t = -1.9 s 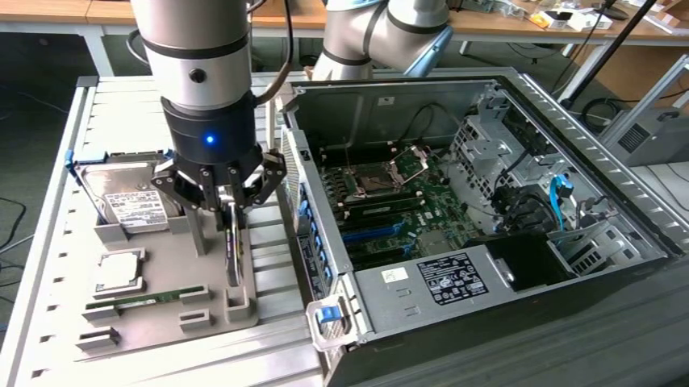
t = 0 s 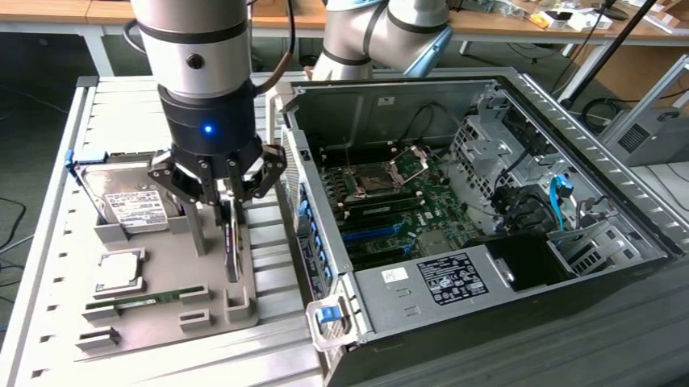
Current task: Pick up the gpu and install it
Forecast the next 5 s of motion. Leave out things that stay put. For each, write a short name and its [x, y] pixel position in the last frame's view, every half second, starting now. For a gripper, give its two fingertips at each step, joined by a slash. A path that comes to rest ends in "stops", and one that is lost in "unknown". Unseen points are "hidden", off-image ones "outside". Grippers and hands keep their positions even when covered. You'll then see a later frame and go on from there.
gripper: [239, 217]/[223, 218] [239, 215]/[223, 217] [239, 214]/[223, 216] [239, 212]/[223, 214] [238, 211]/[222, 212] [238, 209]/[222, 211] [238, 208]/[222, 209] stops

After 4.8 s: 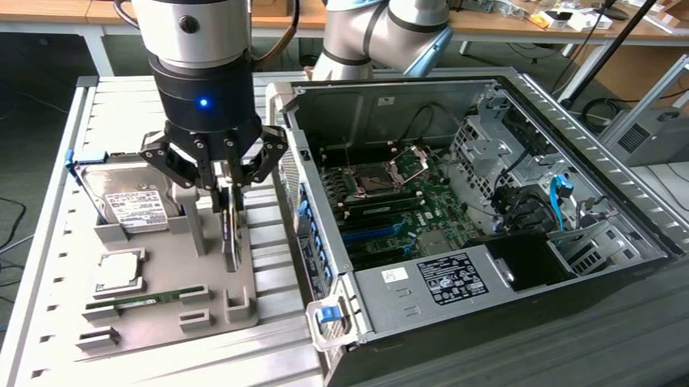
graphics card: [231, 225] [231, 223] [230, 222] [230, 221] [230, 219] [230, 218] [230, 216] [230, 215] stops
gripper: [238, 203]/[221, 205] [237, 202]/[221, 204] [237, 201]/[220, 202] [237, 200]/[220, 201] [237, 198]/[220, 200] [237, 197]/[220, 198] [236, 195]/[219, 197] [236, 194]/[219, 195] stops

